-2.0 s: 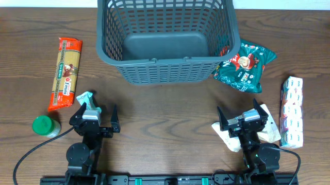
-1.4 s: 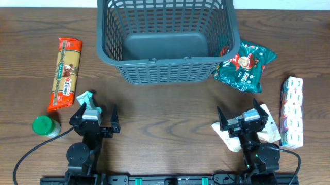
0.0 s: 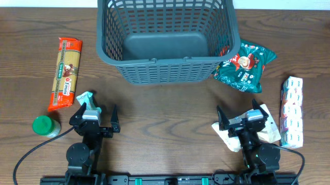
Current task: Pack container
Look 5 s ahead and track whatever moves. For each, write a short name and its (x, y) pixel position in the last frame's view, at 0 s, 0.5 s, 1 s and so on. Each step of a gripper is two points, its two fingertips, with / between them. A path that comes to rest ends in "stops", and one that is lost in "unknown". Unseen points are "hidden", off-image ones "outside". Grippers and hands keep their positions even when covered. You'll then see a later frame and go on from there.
green Nescafe coffee bag: (243, 65) (243, 65) (243, 65) (243, 65) (243, 65) (242, 65) (241, 64) (245, 62) (275, 36) (255, 12) (194, 25)
robot's left gripper: (86, 104)/(114, 106) (86, 110)/(112, 109) (76, 96)/(106, 93) (73, 97)/(104, 94) (73, 97)/(104, 94) (73, 97)/(104, 94) (73, 97)/(104, 95) (73, 97)/(104, 95) (73, 98)/(104, 96) (73, 98)/(104, 96) (74, 101)/(104, 99)
robot's right gripper: (222, 106)/(249, 101) (244, 95)/(271, 98) (265, 56)/(291, 65) (252, 55)/(271, 65) (244, 61)/(261, 70) (241, 65)/(256, 72) (247, 68)/(249, 69) (249, 69)/(250, 69) (295, 27)/(297, 27) outside (191, 15)/(193, 14)

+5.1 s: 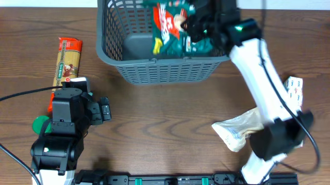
green Nescafe coffee bag: (180, 29) (177, 43) stops
long white tissue multipack: (292, 112) (292, 112) (292, 112) (292, 112) (292, 112) (292, 112) (292, 112) (292, 112) (289, 110) (284, 107) (303, 59)
robot's right gripper: (187, 25)/(189, 24) (177, 46)/(194, 39) (197, 11)/(225, 3) (286, 37)/(316, 52) (302, 98)/outside (299, 112)/(326, 130) (294, 109)/(318, 125) (287, 104)/(309, 117) (273, 106)/(294, 117) (279, 108)/(281, 109) (310, 48)/(313, 49)

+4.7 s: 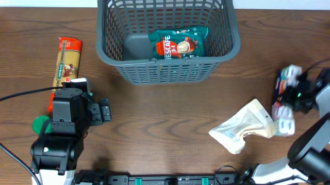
long white tissue multipack: (286, 100) (313, 32) (227, 18) (168, 31) (157, 51) stops
cream plastic pouch: (243, 126) (244, 125) (244, 125) (244, 125) (244, 125) (244, 125) (244, 125) (244, 125) (244, 125) (242, 124) (237, 123)
robot's right gripper: (281, 99)/(283, 100) (311, 9)/(315, 9) (204, 2)/outside (168, 37)/(169, 35) (158, 58)/(167, 35) (220, 2)/outside (278, 41)/(306, 63) (269, 103)/(287, 131) (245, 108)/(260, 132) (236, 114)/(250, 135) (233, 116)/(245, 132)

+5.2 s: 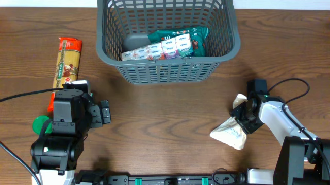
cream plastic pouch: (236, 122) (243, 81) (279, 29) (223, 12) (160, 23) (146, 45) stops
robot's left gripper: (74, 105)/(104, 103) (74, 105)/(104, 103) (74, 105)/(104, 103) (74, 104)/(104, 102) (74, 105)/(104, 102) (74, 106)/(104, 103) (73, 105)/(104, 103) (21, 71)/(58, 62) (28, 62)/(59, 60) (43, 65)/(69, 67) (56, 71)/(78, 74)
robot's right gripper: (236, 119)/(242, 127) (246, 88)/(246, 88) (288, 17)/(288, 17) outside (162, 16)/(166, 8) (157, 30)/(161, 22) outside (276, 17)/(307, 22) (274, 21)/(304, 27) (276, 22)/(307, 28) (277, 22)/(307, 28)

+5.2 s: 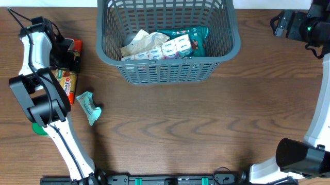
orange spaghetti packet: (65, 73) (66, 73) (81, 54) (100, 31) (119, 7) (157, 25) (164, 32) stops
robot's left gripper: (56, 68)/(78, 72) (57, 71)/(79, 75) (65, 73)/(67, 73) (34, 35)/(37, 34) outside (157, 19)/(158, 21) (158, 19)/(163, 35) outside/(112, 6) (37, 77)/(70, 64) (71, 103)/(95, 91) (79, 112)/(101, 101)
robot's right gripper: (277, 22)/(307, 28) (276, 24)/(307, 30) (276, 26)/(306, 32) (275, 27)/(306, 33) (275, 28)/(307, 32) (275, 28)/(306, 33) (275, 29)/(306, 33) (275, 29)/(306, 33) (275, 30)/(306, 33) (274, 32)/(305, 35) (274, 32)/(305, 36)

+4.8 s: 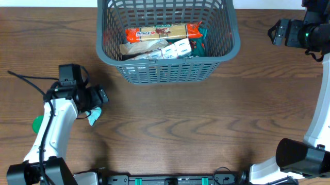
small teal packet: (89, 107) (89, 107) (89, 107) (88, 108) (87, 110) (74, 77) (92, 2) (108, 18) (124, 34) (134, 43) (134, 43)
robot's left gripper: (80, 108)/(103, 97) (79, 113)/(100, 102) (81, 114)/(101, 103) (80, 114)/(99, 104) (84, 113)/(93, 108) (75, 74)/(77, 73) (92, 4)/(95, 5) (137, 15)/(138, 17) (129, 9)/(145, 31) (17, 41)/(61, 43) (5, 118)/(38, 96)

